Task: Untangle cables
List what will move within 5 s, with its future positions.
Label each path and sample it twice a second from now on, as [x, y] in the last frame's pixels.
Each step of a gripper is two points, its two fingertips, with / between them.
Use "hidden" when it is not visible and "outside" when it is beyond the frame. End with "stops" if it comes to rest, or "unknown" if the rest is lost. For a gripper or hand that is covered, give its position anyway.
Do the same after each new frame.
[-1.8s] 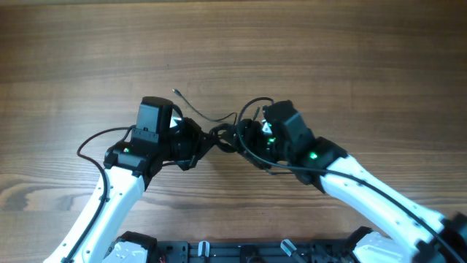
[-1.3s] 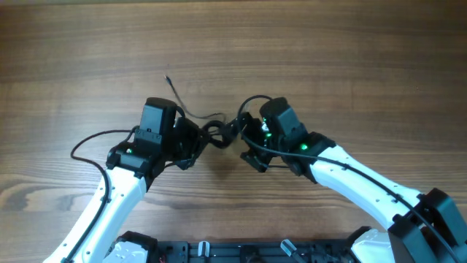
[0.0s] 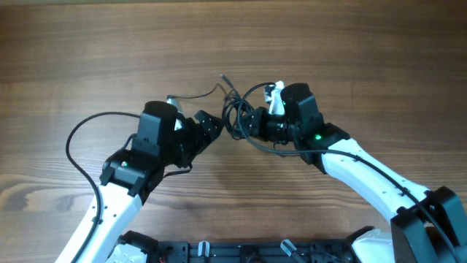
thick black cable: [235, 115] [225, 123] [224, 126] [217, 126] [194, 130] [195, 137] [196, 136] [201, 137] [212, 138] [220, 124] [217, 116]
long thin black cable: [222, 109] [220, 123] [217, 131] [210, 134] [178, 151] [180, 162] [181, 162] [189, 159] [210, 146] [231, 136] [226, 118]
short thin black cable: [236, 117] [225, 124] [225, 127] [219, 128] [196, 131] [197, 137] [198, 136] [203, 137] [216, 139] [226, 127] [224, 116]
robot's left gripper: [203, 143]/[223, 124] [210, 143]/[226, 134] [211, 135]/[222, 130] [219, 126]/[219, 126] [190, 137]/[190, 136] [193, 149]/[193, 149] [196, 149]/[196, 149] [205, 151]/[205, 151] [212, 139]/[212, 139] [210, 119]/[210, 119] [207, 118]/[207, 118]
robot's right gripper: [237, 122]/[237, 122] [226, 133]/[227, 133] [225, 135]/[226, 135] [222, 135]/[230, 136] [222, 139]/[244, 133] [211, 139]/[238, 129] [204, 146]/[232, 136] [208, 129]/[237, 125] [244, 134]/[269, 139] [271, 134]/[297, 137] [241, 131]/[266, 132]

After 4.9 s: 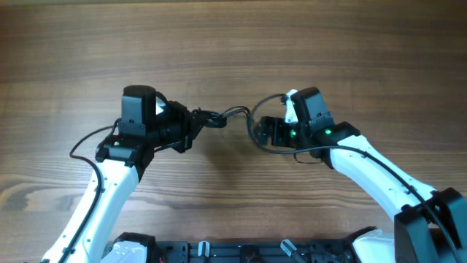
thick black cable: [217, 118] [220, 108] [219, 103] [216, 103] [214, 102] [216, 103] [217, 103] [216, 113] [216, 122] [215, 132] [229, 148]
long thin black cable: [226, 119] [227, 113] [225, 110] [220, 109] [218, 107] [222, 106] [226, 104] [225, 117] [224, 130] [223, 142] [255, 170]
short thin black cable: [223, 118] [226, 110] [224, 107] [220, 105] [218, 104] [221, 102] [225, 101] [223, 113] [221, 126] [220, 139] [236, 160]
robot's left gripper: [207, 118]/[207, 117] [207, 113]/[207, 113] [202, 109]/[202, 109] [199, 109]/[199, 108] [185, 102]/[185, 101] [187, 101]/[187, 101] [200, 106]/[200, 106] [190, 100]/[189, 99] [186, 117]/[186, 117] [211, 137]/[211, 138] [226, 157]/[226, 158]
robot's right gripper: [253, 131]/[281, 133] [232, 151]/[252, 142] [204, 142]/[225, 116] [207, 122]/[207, 122] [205, 150]/[216, 136] [208, 129]/[223, 154] [197, 112]/[201, 140] [208, 150]/[208, 151] [223, 143]/[239, 147] [234, 147]/[251, 132] [232, 148]/[241, 133]

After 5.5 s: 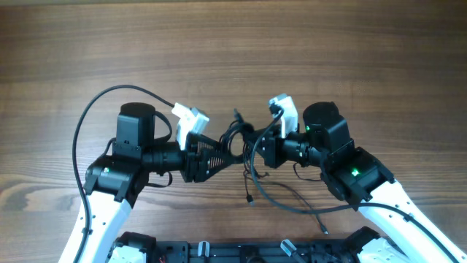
thick black cable: [237, 143] [242, 134] [243, 133] [223, 121] [217, 117] [232, 129] [244, 135] [243, 134] [239, 134] [236, 134] [235, 134]
long thin black cable: [263, 172] [258, 169] [258, 167] [246, 160] [240, 158] [245, 165] [251, 168] [253, 167] stops
short thin black cable: [244, 159] [241, 152] [242, 148] [228, 137] [221, 136] [230, 146] [239, 149] [241, 146] stops
robot's left gripper: [224, 148]/[233, 160] [205, 132]/[231, 134] [238, 131]/[239, 131] [212, 116]/[212, 116] [216, 118]/[217, 118] [228, 123]/[228, 123] [247, 127]/[247, 127] [251, 134]/[252, 134] [217, 121]/[217, 121] [231, 139]/[231, 139] [232, 139]/[232, 140]
robot's right gripper: [246, 136]/[247, 136] [250, 131]/[251, 131] [249, 133]/[250, 134] [237, 142]/[262, 137] [217, 149]/[230, 138] [225, 140]/[225, 140] [248, 135]/[248, 135] [244, 133]/[254, 132] [267, 126]/[292, 124] [259, 126]/[280, 115] [245, 134]/[257, 122]

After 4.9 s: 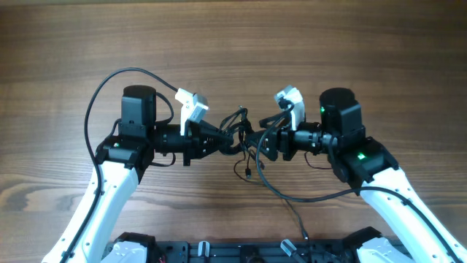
thick black cable: [236, 134] [233, 134] [236, 138] [238, 141] [239, 143] [238, 143] [237, 139] [239, 128] [190, 146] [207, 133] [204, 135]
long thin black cable: [256, 168] [255, 168] [258, 170] [259, 171] [259, 172] [259, 172] [260, 168] [266, 150] [243, 137] [248, 148] [235, 154]
short thin black cable: [242, 144] [242, 143] [242, 145] [242, 146] [242, 147] [240, 147] [239, 145] [242, 137] [201, 144] [213, 134] [209, 136]
robot's left gripper: [232, 139]/[232, 140] [232, 140]/[232, 140] [230, 129]/[233, 154] [217, 115]/[233, 125] [222, 118]/[241, 125] [219, 118]/[236, 122] [224, 128]/[224, 128] [196, 133]/[196, 133] [148, 143]/[148, 143] [191, 116]/[191, 116] [199, 122]/[199, 122]
robot's right gripper: [246, 137]/[259, 124] [238, 129]/[244, 125] [247, 132]/[248, 131] [248, 133]/[249, 132] [249, 133]/[249, 133] [250, 137]/[251, 136] [248, 137]/[249, 136] [256, 126]/[257, 126] [355, 111]/[355, 111] [298, 123]/[310, 124] [252, 148]/[265, 127]

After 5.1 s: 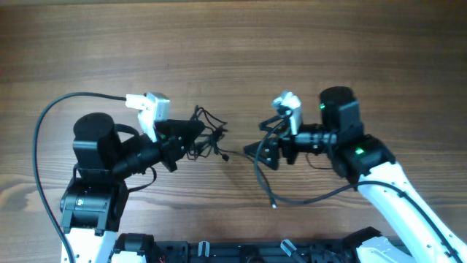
thick black cable: [204, 136] [222, 136] [241, 135] [268, 132] [249, 126] [228, 127] [221, 137] [208, 142] [206, 143] stops
long thin black cable: [233, 155] [247, 144] [262, 132] [322, 121] [319, 123] [306, 127] stops
short thin black cable: [208, 137] [226, 137] [244, 137] [270, 140] [249, 131] [227, 129] [220, 138] [206, 142] [203, 143] [203, 134] [211, 127]
robot's left gripper: [203, 125]/[203, 125] [216, 122]/[216, 122] [233, 147]/[233, 147] [233, 151]/[233, 151] [203, 100]/[205, 101] [214, 91]/[237, 85] [191, 126]/[211, 105] [180, 113]/[217, 107] [147, 122]/[185, 119] [154, 98]/[191, 89] [158, 88]/[197, 86]
robot's right gripper: [243, 149]/[258, 126] [220, 126]/[246, 105] [242, 96]/[275, 91] [347, 75]/[377, 91] [389, 73]/[414, 97] [307, 76]/[329, 83] [298, 108]/[319, 119] [299, 111]/[320, 122] [298, 119]/[320, 130] [295, 124]/[317, 131] [292, 129]/[313, 133]

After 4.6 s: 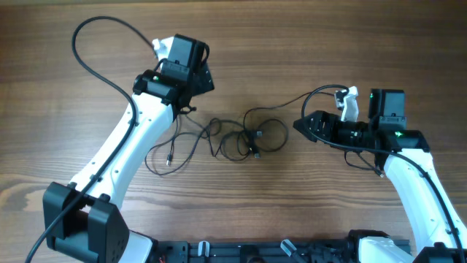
short thin black cable: [203, 132] [213, 125] [217, 123] [217, 123] [216, 121] [233, 97] [241, 108] [243, 122] [242, 126] [240, 129] [295, 56]
robot's left gripper: [166, 85]/[202, 75] [150, 96]/[189, 89] [108, 129]/[143, 102] [85, 169]/[120, 136] [95, 170]/[130, 138] [164, 139]/[195, 129] [189, 162]/[217, 155] [177, 161]/[206, 153] [142, 163]/[169, 144] [143, 166]/[170, 146] [143, 168]/[170, 148]
robot's right gripper: [295, 124]/[317, 132] [291, 132]/[311, 133] [243, 141]/[263, 135] [212, 141]/[227, 146] [207, 105]/[207, 105] [248, 41]/[248, 40] [307, 58]/[324, 64] [235, 86]/[266, 85] [205, 107]/[224, 104] [206, 100]/[207, 100] outside

